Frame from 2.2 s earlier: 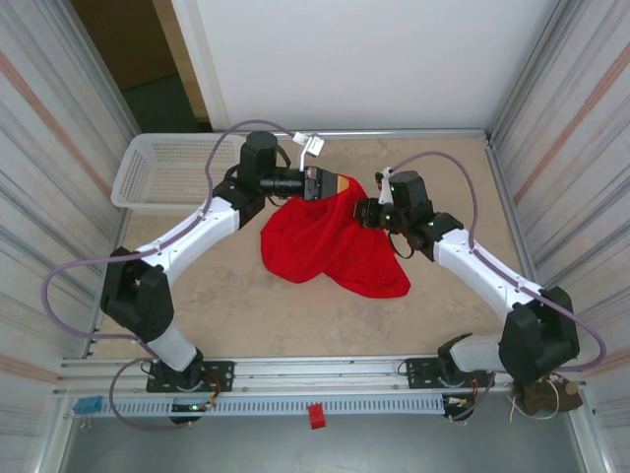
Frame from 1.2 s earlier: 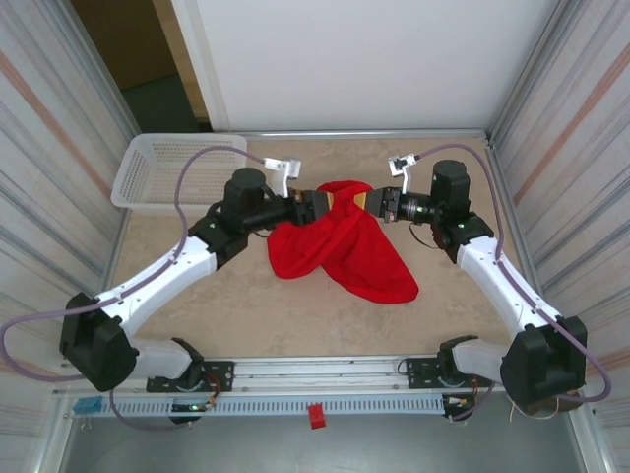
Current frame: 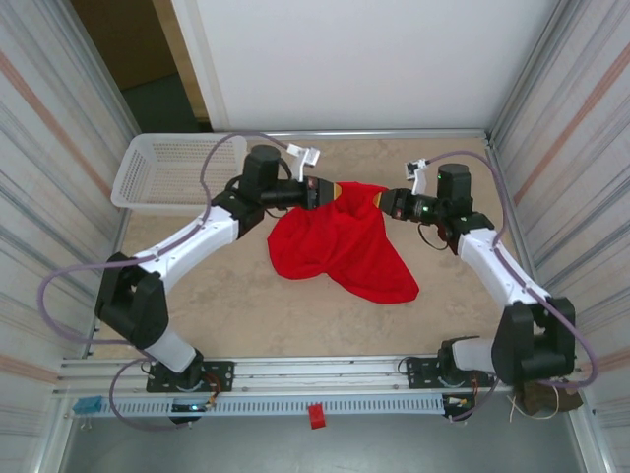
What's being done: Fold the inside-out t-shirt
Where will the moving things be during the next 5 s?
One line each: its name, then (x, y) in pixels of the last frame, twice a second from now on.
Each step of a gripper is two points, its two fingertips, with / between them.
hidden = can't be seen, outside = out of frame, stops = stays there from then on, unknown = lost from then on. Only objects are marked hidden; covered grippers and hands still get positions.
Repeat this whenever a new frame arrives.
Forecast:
robot's left gripper: (341, 192)/(341, 192) (341, 168)/(341, 168) (345, 170)/(345, 170) (326, 158)/(326, 158) (303, 182)/(314, 178) (309, 200)/(329, 206) (330, 197)/(341, 202) (326, 179)/(326, 179) (328, 175)/(328, 175) stops
robot's right gripper: (375, 199)/(375, 199) (383, 194)/(400, 195) (352, 194)/(368, 192) (353, 186)/(354, 186) (354, 186)/(354, 186) (354, 188)/(354, 188) (355, 187)/(355, 187) (370, 180)/(375, 184) (342, 194)/(351, 192) (338, 188)/(349, 190) (336, 190)/(336, 190)

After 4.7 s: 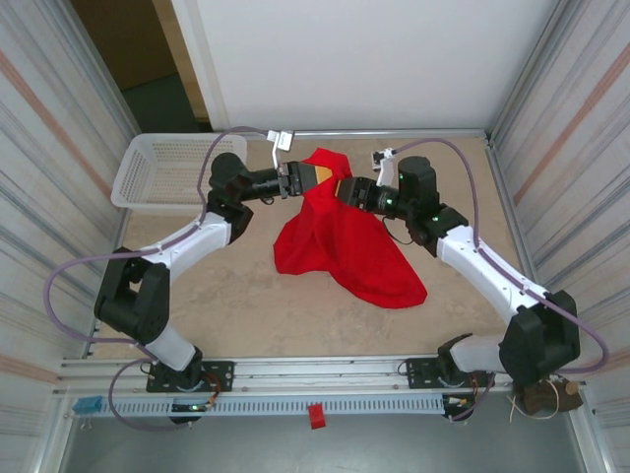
robot's left gripper: (330, 174)/(330, 174) (320, 167)/(320, 167) (306, 178)/(314, 174) (310, 169)/(330, 180) (314, 174)/(333, 191) (321, 171)/(339, 189) (353, 208)/(355, 212) (338, 188)/(338, 188) (344, 190)/(344, 190) stops
robot's right gripper: (335, 187)/(344, 189) (357, 173)/(357, 173) (359, 174)/(359, 174) (357, 179)/(357, 179) (356, 183)/(356, 183) (354, 189)/(354, 189) (360, 185)/(360, 185) (369, 196)/(369, 196) (380, 188)/(391, 190) (350, 194)/(360, 195) (349, 187)/(349, 187)

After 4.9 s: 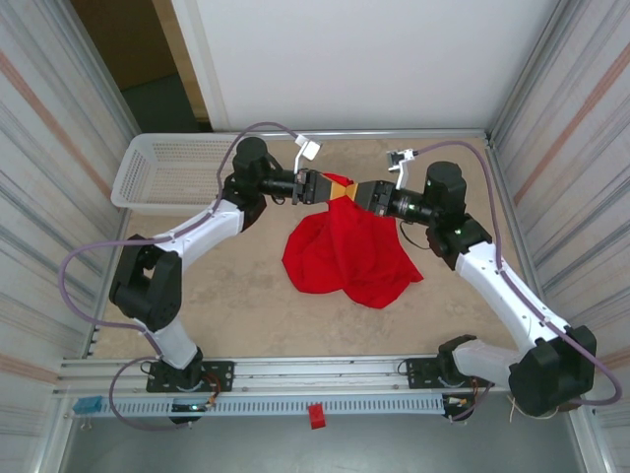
robot's left gripper: (345, 194)/(345, 194) (328, 184)/(332, 190) (358, 202)/(365, 210) (310, 179)/(324, 187) (349, 204)/(368, 220) (358, 193)/(358, 193) (350, 196)/(350, 197) (350, 199)/(350, 199) (348, 195)/(348, 195) (336, 191)/(344, 200) (346, 181)/(362, 199)
robot's right gripper: (348, 188)/(351, 189) (373, 154)/(373, 154) (371, 147)/(371, 147) (382, 165)/(382, 165) (367, 172)/(367, 172) (371, 168)/(371, 168) (380, 169)/(391, 175) (355, 196)/(366, 199) (373, 178)/(373, 178) (393, 165)/(393, 165) (390, 166)/(390, 166)

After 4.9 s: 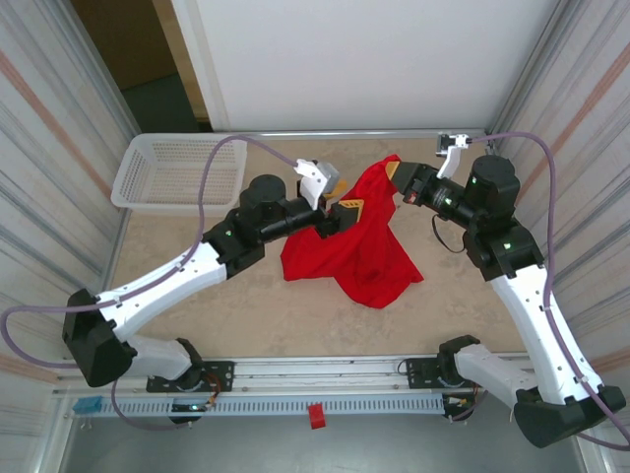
red t-shirt: (354, 242) (353, 244) (351, 246) (350, 247) (351, 246) (358, 253) (363, 264) (363, 260) (320, 204) (319, 209) (342, 231)
robot's left gripper: (347, 185)/(361, 203) (359, 171)/(369, 182) (343, 167)/(343, 167) (347, 177)/(347, 177) (346, 172)/(349, 176) (295, 199)/(311, 199) (290, 217)/(308, 218) (315, 202)/(315, 202) (329, 123)/(329, 123) (359, 180)/(359, 180) (355, 181)/(355, 181)
robot's right gripper: (391, 165)/(391, 165) (383, 174)/(383, 174) (385, 206)/(391, 210) (372, 195)/(387, 196) (359, 185)/(359, 185) (422, 209)/(422, 209) (429, 252)/(446, 262) (389, 223)/(407, 231) (401, 186)/(418, 195) (384, 209)/(401, 213) (365, 214)/(365, 214)

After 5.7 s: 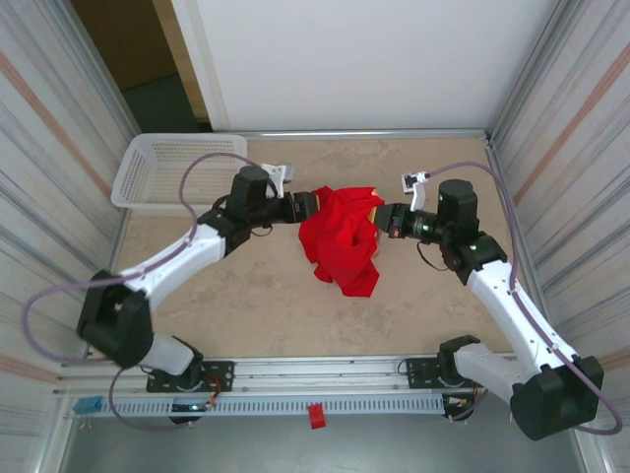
red t-shirt: (343, 236) (346, 235) (349, 235) (346, 237) (342, 239) (339, 243) (340, 251) (341, 254) (341, 254) (341, 254) (342, 248)
robot's left gripper: (305, 203)/(319, 203) (335, 211)/(356, 221) (338, 220)/(342, 222) (343, 204)/(343, 205) (345, 202)/(345, 203) (329, 192)/(329, 192) (314, 204)/(323, 204) (328, 198)/(336, 200) (338, 199)/(346, 199) (346, 202)/(348, 202) (354, 168)/(354, 168)
robot's right gripper: (369, 212)/(369, 212) (367, 208)/(367, 208) (370, 205)/(370, 205) (376, 195)/(388, 202) (360, 213)/(378, 212) (363, 208)/(363, 208) (356, 205)/(356, 205) (355, 200)/(355, 200) (355, 199)/(355, 199) (355, 199)/(355, 199) (371, 190)/(378, 191)

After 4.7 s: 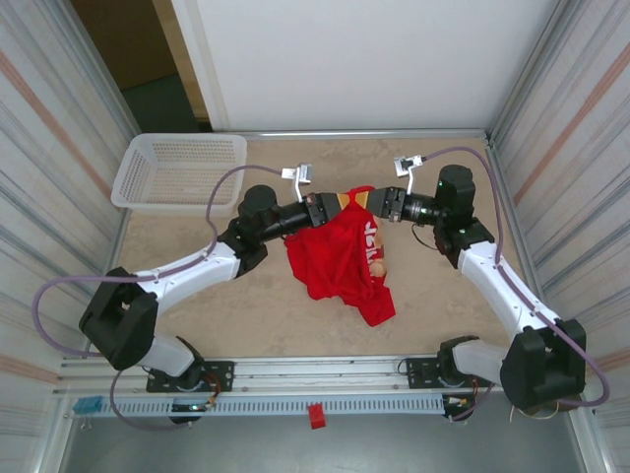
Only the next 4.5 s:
red t-shirt: (342, 254) (343, 244) stops
robot's left gripper: (348, 200)/(348, 200) (356, 153)/(356, 153) (359, 160)/(359, 160) (319, 164)/(329, 161) (325, 180)/(337, 185) (330, 173)/(338, 179) (352, 170)/(359, 177) (362, 164)/(362, 164) (356, 145)/(356, 145) (356, 156)/(356, 156)
robot's right gripper: (358, 196)/(361, 196) (372, 195)/(383, 194) (355, 184)/(366, 182) (368, 174)/(368, 174) (365, 180)/(365, 180) (364, 180)/(364, 180) (364, 181)/(364, 181) (361, 184)/(366, 182) (356, 206)/(369, 208) (344, 189)/(365, 183)

